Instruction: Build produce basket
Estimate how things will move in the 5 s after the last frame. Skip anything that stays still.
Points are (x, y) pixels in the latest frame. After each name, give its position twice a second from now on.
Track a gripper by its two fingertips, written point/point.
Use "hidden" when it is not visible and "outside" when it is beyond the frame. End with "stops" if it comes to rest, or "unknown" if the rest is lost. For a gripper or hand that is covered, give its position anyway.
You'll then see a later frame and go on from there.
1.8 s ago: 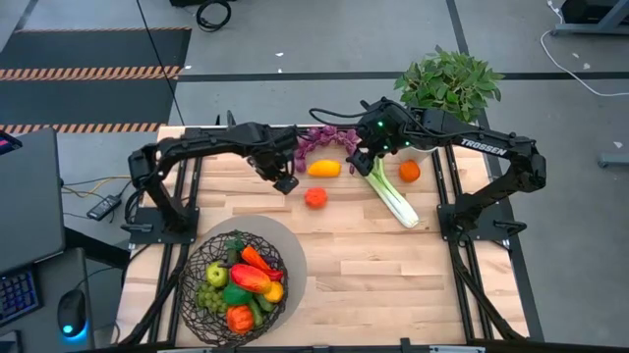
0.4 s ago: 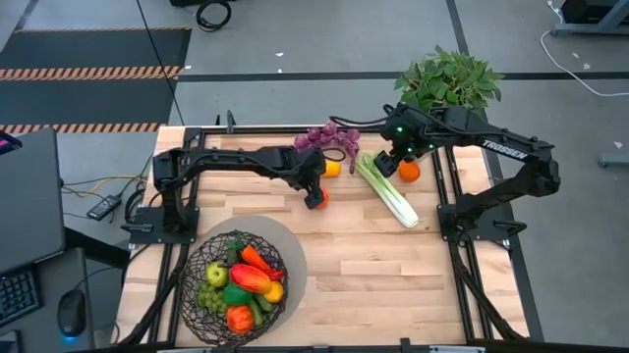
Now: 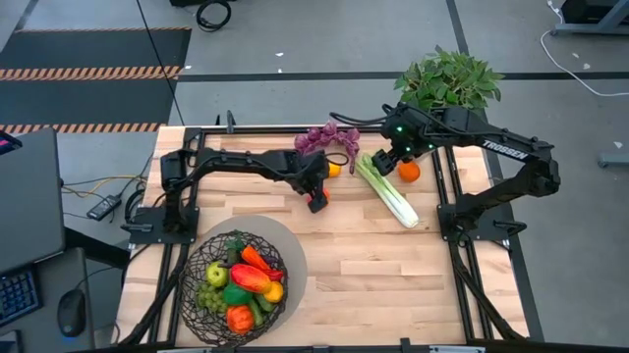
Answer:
small orange pumpkin: (316, 198) (318, 198) (318, 198) (313, 198) (292, 205) (257, 230) (221, 262) (206, 273) (195, 281) stops
robot's left gripper: (314, 186)/(323, 202) (317, 189)/(326, 206) (315, 192)/(323, 204) (312, 192)/(318, 199) (290, 194)/(297, 201) (254, 223)/(263, 227) (219, 251)/(231, 260) (212, 257)/(227, 271) (245, 240)/(261, 250) (266, 192)/(280, 201) (282, 165)/(290, 176)
robot's right gripper: (374, 165)/(388, 156) (373, 164)/(386, 155) (373, 165)/(386, 154) (373, 163)/(385, 151) (370, 161)/(382, 148) (368, 167)/(377, 153) (367, 180)/(374, 164) (360, 175)/(368, 159) (360, 181)/(369, 167) (382, 175)/(398, 169) (358, 172)/(372, 167)

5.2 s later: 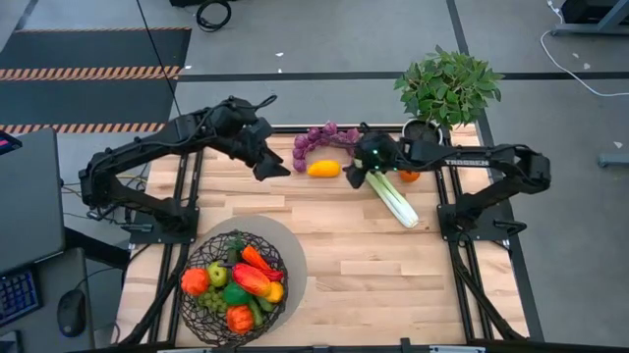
yellow mango: (324, 169) (324, 169) (324, 170) (324, 172) (323, 177) (322, 182) (309, 194) (288, 211) (278, 232) (273, 236) (269, 233)
robot's left gripper: (283, 162)/(290, 173) (280, 157)/(289, 164) (279, 155)/(290, 160) (279, 154)/(290, 160) (280, 159)/(291, 164) (262, 155)/(278, 163) (243, 153)/(258, 165) (233, 147)/(248, 162) (227, 167)/(241, 177) (237, 181)/(248, 193) (250, 193)/(262, 204)
robot's right gripper: (344, 168)/(355, 157) (332, 169)/(337, 155) (329, 173)/(332, 159) (332, 181)/(333, 167) (330, 184)/(333, 170) (327, 196)/(331, 185) (312, 195)/(318, 185) (291, 223)/(301, 214) (279, 246)/(287, 235) (277, 250)/(285, 239) (272, 252)/(279, 239)

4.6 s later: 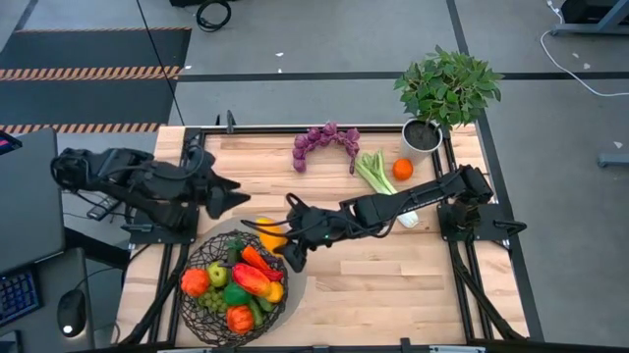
yellow mango: (272, 236) (268, 233) (263, 229) (258, 226) (264, 247) (269, 264) stops
red-yellow mango: (252, 279) (252, 279) (252, 279) (252, 279) (255, 294) (258, 306) stops
robot's left gripper: (241, 185)/(251, 197) (249, 188)/(260, 197) (245, 203)/(259, 210) (254, 230)/(270, 241) (235, 245)/(250, 258) (241, 227)/(254, 240) (248, 175)/(263, 187) (284, 144)/(294, 155) (311, 160)/(320, 170) (344, 160)/(350, 173) (330, 147)/(341, 158)
robot's right gripper: (276, 250)/(283, 238) (272, 250)/(279, 238) (266, 238)/(272, 227) (264, 241)/(272, 227) (268, 252)/(276, 234) (294, 239)/(306, 222) (316, 183)/(331, 172) (339, 157)/(355, 150) (372, 158)/(389, 150) (395, 165)/(412, 158) (392, 175)/(409, 168)

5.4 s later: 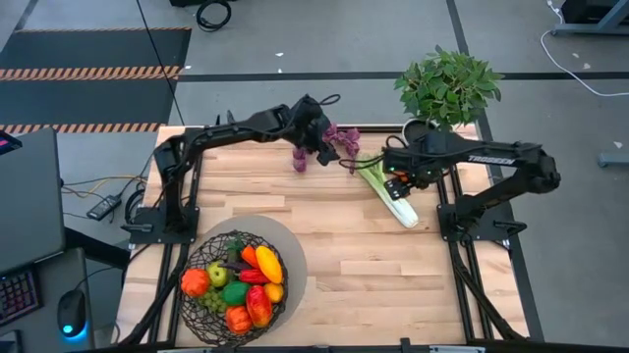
round orange: (403, 169) (403, 169) (403, 169) (403, 170) (404, 171) (404, 171) (399, 173) (384, 175) (363, 165) (347, 148) (345, 140)
robot's left gripper: (330, 150)/(339, 158) (327, 145)/(334, 155) (316, 156)/(323, 167) (313, 169)/(318, 182) (311, 166)/(318, 178) (311, 164)/(319, 176) (322, 159)/(331, 171) (323, 150)/(332, 164) (322, 146)/(331, 162) (331, 135)/(337, 154) (328, 124)/(339, 147)
robot's right gripper: (402, 191)/(420, 183) (396, 176)/(416, 176) (391, 170)/(415, 173) (397, 169)/(420, 176) (396, 168)/(417, 176) (396, 166)/(416, 172) (394, 170)/(413, 173) (372, 172)/(389, 176) (356, 164)/(371, 167) (339, 141)/(347, 143) (339, 137)/(345, 138)

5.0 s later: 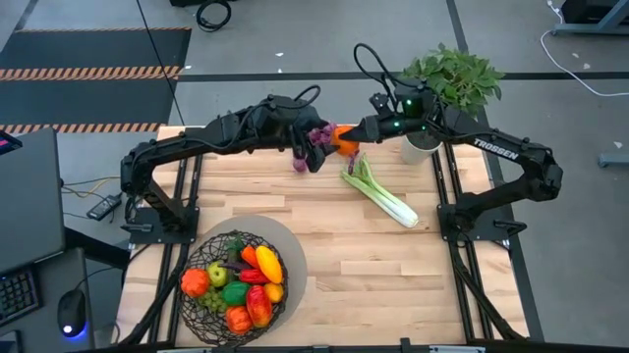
round orange: (345, 140) (341, 139) (336, 142) (331, 147) (307, 167) (271, 195) (244, 219) (217, 242) (213, 250) (215, 244) (224, 244)
robot's left gripper: (328, 124)/(339, 147) (337, 132)/(349, 155) (341, 131)/(353, 154) (340, 135)/(350, 154) (321, 151)/(331, 170) (270, 181)/(282, 199) (247, 213)/(262, 233) (215, 227)/(235, 242) (215, 235)/(232, 252) (218, 241)/(232, 260) (226, 236)/(239, 255)
robot's right gripper: (339, 137)/(345, 138) (336, 135)/(340, 137) (331, 140)/(337, 142) (331, 139)/(337, 141) (334, 117)/(338, 122) (337, 123)/(341, 124) (335, 138)/(338, 135) (335, 157)/(338, 152) (331, 154)/(338, 153) (323, 156)/(333, 156) (285, 207)/(293, 208)

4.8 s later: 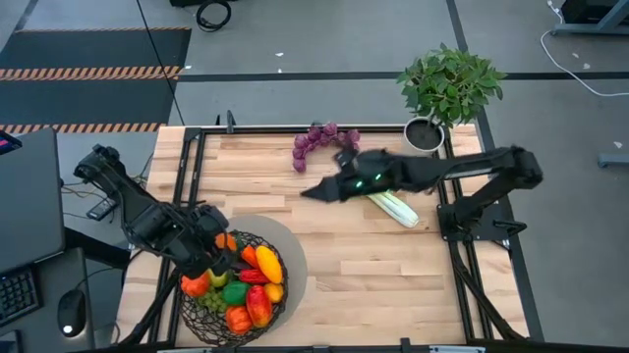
round orange: (224, 243) (223, 246) (234, 270) (222, 275) stops
celery bunch: (380, 195) (380, 195) (380, 195) (380, 195) (380, 195) (380, 195) (380, 194) (376, 195) (345, 179) (317, 150) (308, 134)
robot's left gripper: (225, 234)/(238, 254) (223, 241)/(238, 258) (247, 260)/(252, 283) (243, 252)/(253, 272) (255, 228)/(268, 245) (262, 208)/(277, 223) (271, 193)/(287, 203) (270, 182)/(288, 187) (264, 182)/(283, 187) (272, 167)/(288, 172) (286, 147)/(298, 149)
robot's right gripper: (303, 191)/(313, 191) (280, 225)/(284, 226) (292, 231)/(290, 228) (295, 237)/(295, 233) (324, 213)/(335, 199) (392, 214)/(402, 195) (399, 218)/(409, 202) (397, 217)/(401, 208) (377, 213)/(379, 207) (327, 184)/(329, 179) (313, 178)/(314, 173)

